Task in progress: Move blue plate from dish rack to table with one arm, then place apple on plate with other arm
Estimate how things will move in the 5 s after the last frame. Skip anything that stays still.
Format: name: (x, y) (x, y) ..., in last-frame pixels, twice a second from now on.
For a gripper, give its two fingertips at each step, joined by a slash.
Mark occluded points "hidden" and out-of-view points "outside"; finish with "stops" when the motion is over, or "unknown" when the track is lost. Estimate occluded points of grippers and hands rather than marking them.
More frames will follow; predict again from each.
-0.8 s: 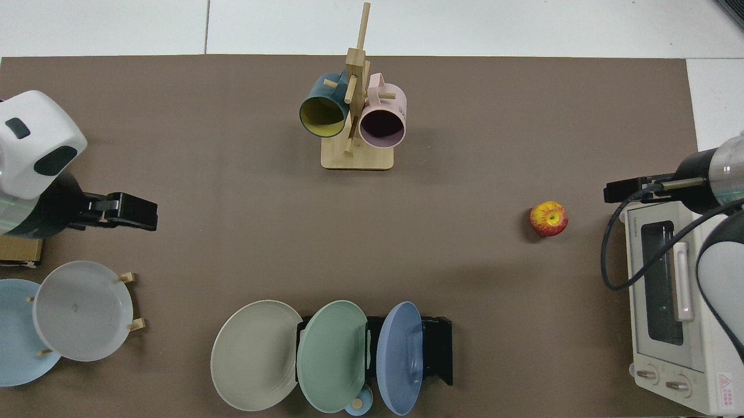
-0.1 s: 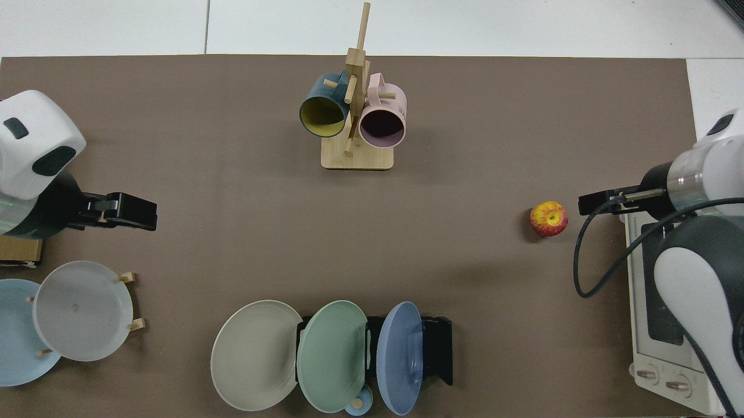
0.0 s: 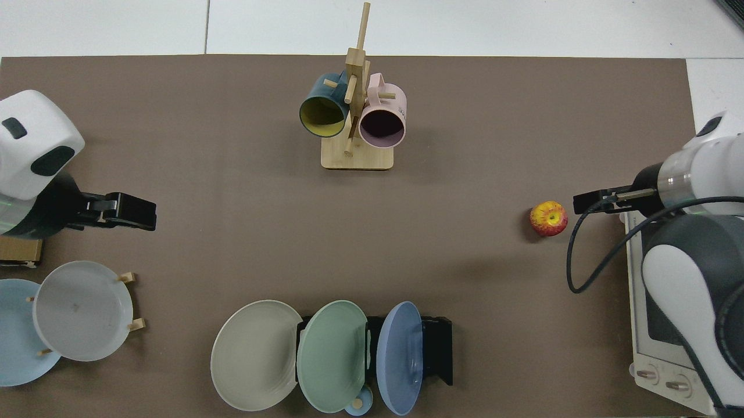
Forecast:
blue plate: (400, 358) (400, 358) (400, 358) (400, 358) (400, 358) (404, 363) (405, 367) (375, 341) (317, 262) (327, 230) (342, 231)
red-yellow apple: (549, 218) (549, 218) (549, 218) (549, 216) (553, 203) (538, 187) (519, 174) (505, 167) (511, 166) (521, 167) (529, 177)
robot's left gripper: (150, 223)/(82, 224) (155, 225)/(88, 225) (235, 267)/(173, 262) (360, 315)/(302, 312) (415, 356)/(365, 354) (403, 356)/(383, 356) (401, 376)/(395, 375) (368, 348)/(361, 348) (289, 252)/(283, 253) (303, 226)/(300, 226) (320, 226)/(316, 226)
robot's right gripper: (627, 203)/(574, 208) (575, 213)/(533, 217) (569, 224)/(529, 228) (562, 224)/(533, 227) (562, 212)/(533, 215) (578, 183)/(546, 187) (523, 184)/(490, 187) (522, 176)/(488, 178) (523, 176)/(489, 177) (539, 176)/(505, 177) (540, 190)/(508, 191)

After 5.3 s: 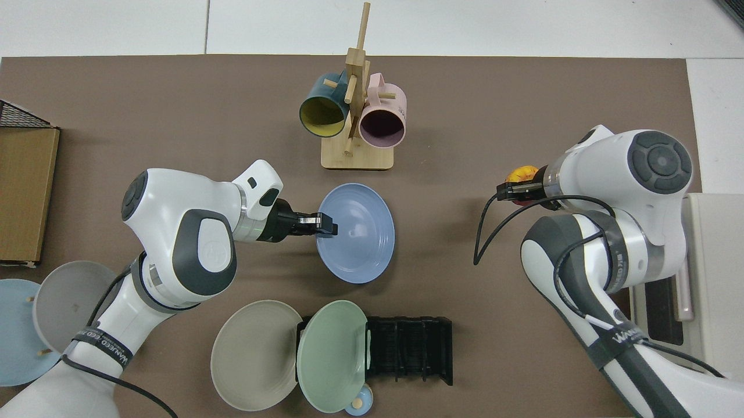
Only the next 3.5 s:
red-yellow apple: (527, 185) (512, 185) (449, 202) (398, 218) (367, 229) (362, 236) stops
robot's left gripper: (336, 230)/(327, 230) (342, 222)/(314, 226) (329, 207)/(289, 211) (261, 197)/(206, 195) (167, 188)/(101, 179) (155, 222)/(88, 213) (140, 220)/(73, 213) (139, 220)/(72, 213)
robot's right gripper: (537, 195)/(504, 196) (526, 194)/(493, 196) (462, 212)/(429, 212) (409, 229)/(378, 227) (382, 236)/(352, 235) (376, 244)/(346, 243) (391, 228)/(349, 225) (515, 177)/(466, 176)

